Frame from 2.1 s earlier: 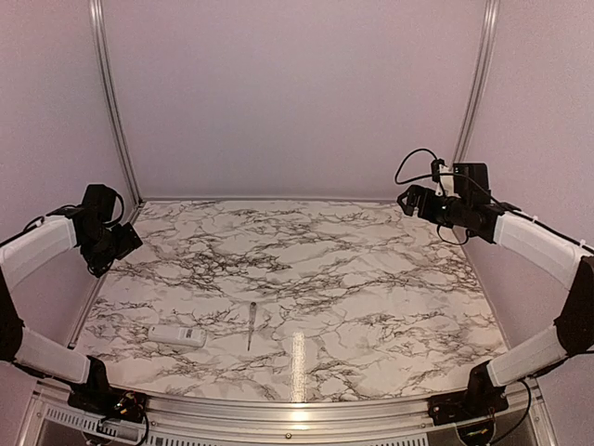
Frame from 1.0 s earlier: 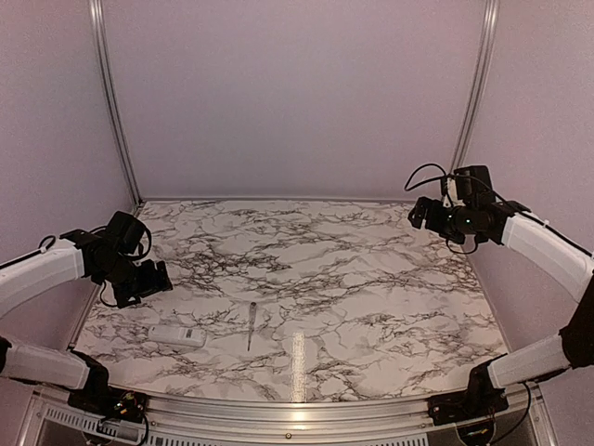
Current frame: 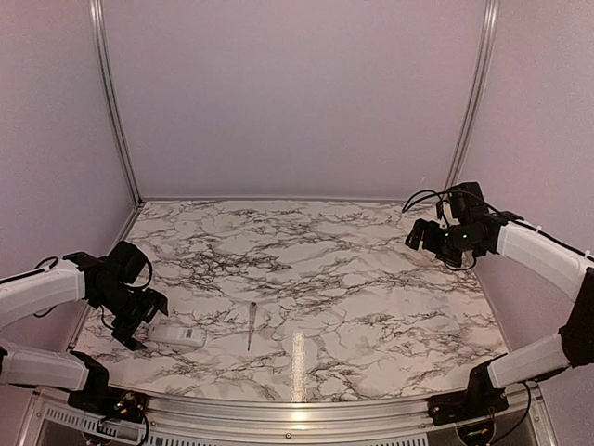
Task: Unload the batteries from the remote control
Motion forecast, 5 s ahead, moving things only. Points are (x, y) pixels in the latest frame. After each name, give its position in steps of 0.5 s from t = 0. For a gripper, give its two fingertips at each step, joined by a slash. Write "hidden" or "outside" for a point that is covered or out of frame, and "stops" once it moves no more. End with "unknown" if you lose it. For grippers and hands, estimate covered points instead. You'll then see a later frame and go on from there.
white remote control: (177, 335) (177, 335) (177, 335) (182, 327) (189, 315) (205, 292) (232, 268) (274, 278) (307, 317) (301, 332) (301, 334)
white battery cover: (163, 332) (163, 332) (163, 332) hidden hidden hidden hidden hidden (321, 303) hidden hidden
robot's left gripper: (145, 346)/(166, 314) (157, 345)/(173, 317) (166, 345)/(182, 320) (170, 341)/(181, 326) (178, 319)/(190, 305) (185, 288)/(201, 277) (224, 255)/(241, 256) (275, 260)/(290, 271) (308, 304)/(318, 320) (302, 322)/(308, 339) (302, 322)/(311, 347)
robot's right gripper: (406, 242)/(436, 255) (406, 241)/(436, 254) (405, 244)/(436, 256) (405, 243)/(436, 254) (408, 243)/(439, 254) (411, 243)/(443, 254) (418, 239)/(450, 249) (416, 234)/(449, 239) (413, 235)/(445, 240) (409, 234)/(440, 239) (409, 231)/(440, 236)

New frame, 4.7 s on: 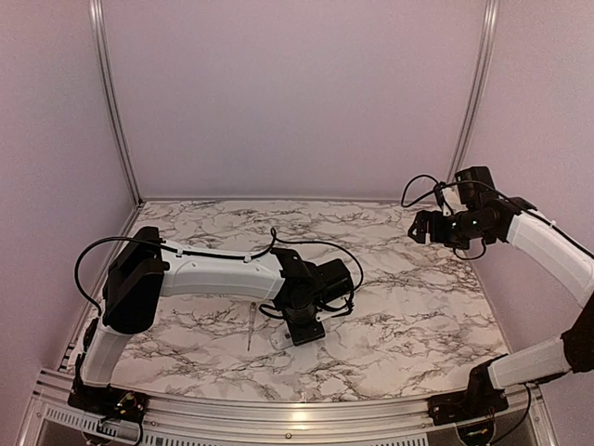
white remote control: (301, 334) (301, 334) (301, 334) (301, 334) (301, 334) (301, 334) (301, 333) (299, 333) (298, 321) (307, 292) (313, 273)
white battery cover: hidden hidden (314, 325) (314, 325) (314, 325) (314, 325) (314, 326) (313, 326) (312, 315) (321, 285) (327, 266)
robot's left gripper: (301, 321)/(309, 341) (303, 313)/(314, 344) (269, 310)/(287, 344) (283, 308)/(302, 337) (286, 318)/(302, 345) (284, 322)/(297, 345) (281, 322)/(291, 345) (283, 325)/(290, 342) (280, 316)/(287, 333) (286, 290)/(294, 308) (295, 266)/(304, 285)
robot's right gripper: (409, 233)/(440, 238) (409, 231)/(440, 236) (403, 232)/(432, 239) (401, 237)/(429, 245) (400, 236)/(427, 247) (398, 237)/(426, 249) (398, 237)/(426, 249) (398, 237)/(426, 249) (375, 253)/(403, 262) (347, 256)/(365, 270) (326, 262)/(334, 277)

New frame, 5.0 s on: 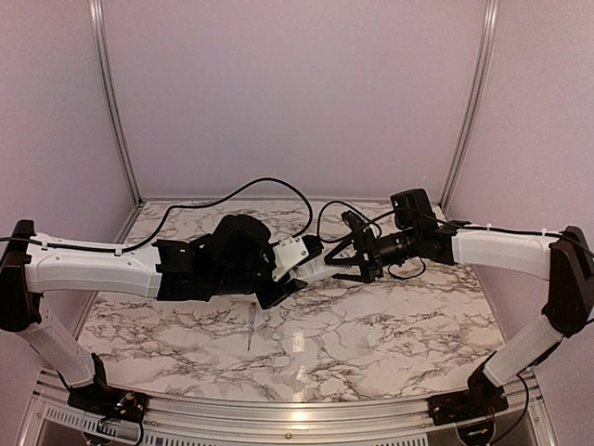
white remote control: (314, 271) (315, 269) (317, 251) (307, 207) (306, 179) (306, 174) (306, 176) (308, 179) (302, 187) (295, 202) (291, 215)
white battery cover: (328, 265) (329, 263) (331, 245) (326, 202) (326, 176) (326, 171) (325, 172) (327, 174) (320, 183) (311, 201) (306, 215)
robot's left gripper: (295, 266)/(305, 285) (295, 267)/(303, 286) (271, 219)/(298, 260) (247, 184)/(263, 184) (283, 178)/(283, 164) (290, 177)/(288, 167) (297, 178)/(296, 173) (298, 178)/(298, 174) (298, 186)/(299, 181) (288, 202)/(291, 198) (285, 218)/(289, 214)
robot's right gripper: (326, 261)/(333, 275) (327, 260)/(328, 265) (325, 245)/(326, 249) (321, 201)/(321, 205) (324, 174)/(323, 178) (325, 168)/(323, 172) (323, 172)/(322, 175) (322, 163)/(321, 173) (334, 164)/(343, 179) (331, 180)/(346, 194) (314, 190)/(331, 203)

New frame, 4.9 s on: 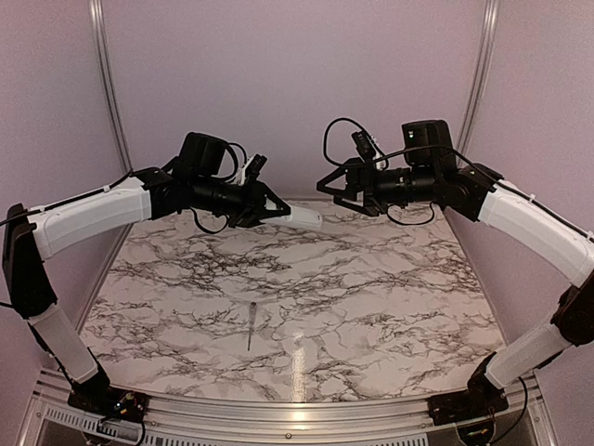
white remote control: (291, 216) (291, 215) (293, 208) (294, 207) stops
white battery cover: (306, 216) (307, 215) (309, 207) (310, 205) (310, 204) stops
robot's left gripper: (284, 216)/(289, 212) (284, 215)/(289, 211) (286, 209)/(291, 204) (287, 207)/(291, 202) stops
robot's right gripper: (318, 186)/(335, 200) (316, 186)/(333, 199) (317, 191)/(332, 203) (312, 194)/(326, 204) (312, 190)/(325, 200) (313, 192)/(325, 201) (312, 193)/(325, 201) (314, 194)/(324, 200) (318, 194)/(324, 198) (323, 197)/(324, 198) (324, 200)/(324, 200)

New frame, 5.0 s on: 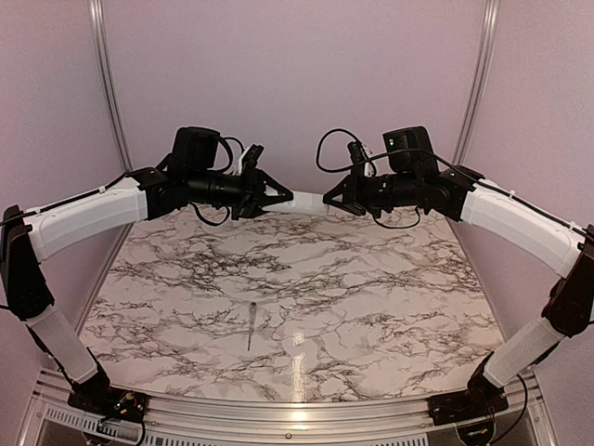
white remote control: (294, 203) (294, 202) (293, 200) (292, 203) (292, 203) (291, 203) (289, 202) (289, 201) (292, 200) (286, 202) (280, 203)
white battery cover: (311, 200) (311, 199) (311, 194) (309, 191) (308, 191) (306, 194) (305, 195) (308, 196) (330, 204) stops
robot's left gripper: (288, 203)/(292, 198) (288, 202)/(292, 197) (287, 200)/(290, 195) (286, 202)/(289, 197) (285, 202)/(289, 197) (285, 202)/(289, 197) (283, 202)/(287, 197) (282, 202)/(286, 196) (285, 200)/(288, 195) (283, 199)/(287, 194) (273, 203)/(277, 198)
robot's right gripper: (324, 199)/(324, 199) (323, 199)/(323, 199) (326, 190)/(326, 190) (321, 181)/(321, 181) (320, 181)/(320, 181) (318, 182)/(318, 182) (318, 189)/(318, 189) (317, 191)/(317, 191) (315, 206)/(315, 206) (317, 210)/(318, 210) (313, 202)/(329, 209)

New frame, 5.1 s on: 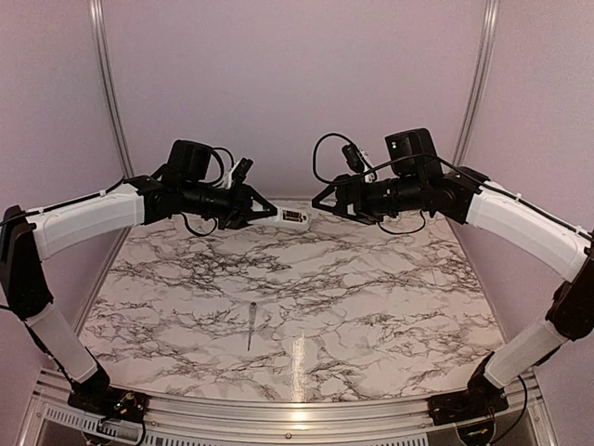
white remote control: (278, 217) (289, 272) (310, 288) (307, 291) (302, 298) stops
white battery cover: (331, 203) (340, 198) (341, 205) (341, 205) (336, 210) (335, 206) (334, 204) (333, 204) (334, 210) (337, 212) (340, 218)
robot's left gripper: (271, 217)/(275, 213) (284, 270)/(288, 267) (304, 287)/(309, 283) (301, 290)/(307, 287) (284, 298)/(299, 292) (272, 298)/(290, 294) (258, 284)/(276, 284) (238, 310)/(258, 313) (243, 316)/(260, 318) (248, 319)/(261, 321) (252, 319)/(259, 320)
robot's right gripper: (313, 203)/(333, 211) (323, 199)/(349, 207) (326, 206)/(352, 215) (325, 208)/(352, 214) (322, 212)/(349, 217) (321, 209)/(348, 214) (320, 207)/(347, 213) (319, 207)/(347, 213) (320, 215)/(350, 218) (323, 216)/(353, 215) (327, 223)/(356, 219)

